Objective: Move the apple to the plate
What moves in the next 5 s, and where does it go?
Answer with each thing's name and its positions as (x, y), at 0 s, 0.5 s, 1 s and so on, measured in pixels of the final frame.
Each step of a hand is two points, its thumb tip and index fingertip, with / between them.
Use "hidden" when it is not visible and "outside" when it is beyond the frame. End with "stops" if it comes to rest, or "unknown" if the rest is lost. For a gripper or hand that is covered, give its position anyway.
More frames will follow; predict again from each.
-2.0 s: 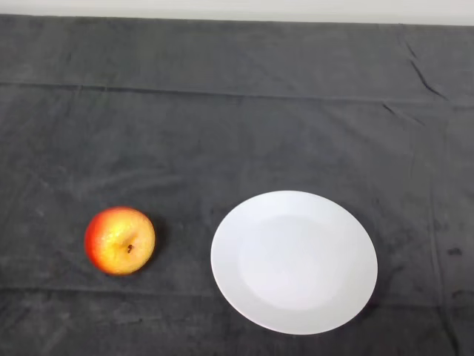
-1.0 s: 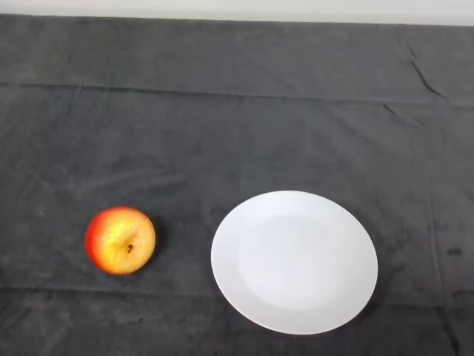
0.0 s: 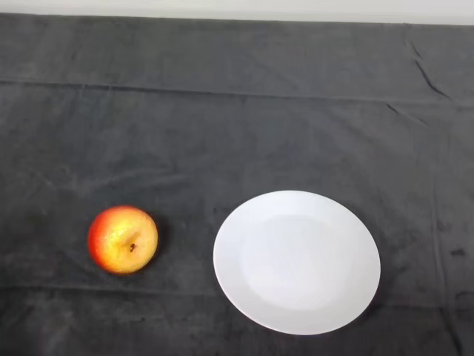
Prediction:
red and yellow apple: (123, 240) (121, 240) (121, 240) (121, 240) (121, 240) (118, 244) (133, 211) (196, 197) (256, 201) (295, 228) (298, 240)
black robot hand: outside (86, 224)/(0, 115) (149, 259)/(32, 125) (179, 283)/(86, 144) (176, 271)/(109, 154) (151, 251)/(145, 208) (168, 220)/(164, 178) (229, 214)/(230, 170) (286, 224)/(293, 181) (323, 255)/(335, 213) (328, 269)/(342, 205)

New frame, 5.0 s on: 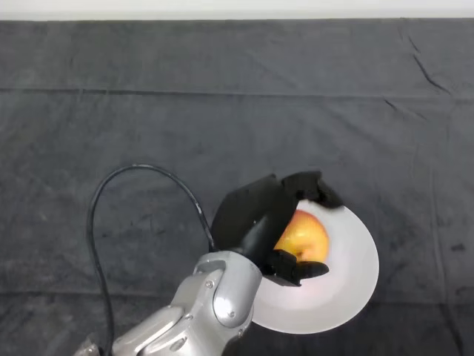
red and yellow apple: (298, 240) (294, 205) (272, 238) (276, 240) (292, 214) (280, 220) (290, 225) (292, 217) (296, 216) stops
black robot hand: (328, 269)/(342, 205) (311, 297)/(309, 133) (280, 232)/(247, 59) (216, 187)/(108, 1) (109, 159)/(0, 7) outside outside outside outside outside outside

